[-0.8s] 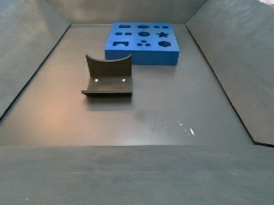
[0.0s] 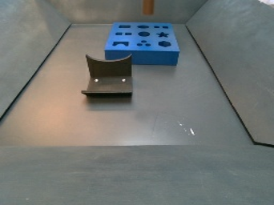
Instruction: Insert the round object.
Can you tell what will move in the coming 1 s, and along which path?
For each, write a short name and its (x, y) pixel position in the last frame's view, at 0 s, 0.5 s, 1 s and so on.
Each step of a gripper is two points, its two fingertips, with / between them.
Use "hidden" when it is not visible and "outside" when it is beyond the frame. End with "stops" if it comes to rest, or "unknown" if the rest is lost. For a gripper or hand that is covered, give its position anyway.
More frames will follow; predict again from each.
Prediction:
brown cylinder peg: (149, 0) (148, 12) (145, 19)
robot gripper: outside (140, 10)/(156, 9) (137, 17)/(152, 17)

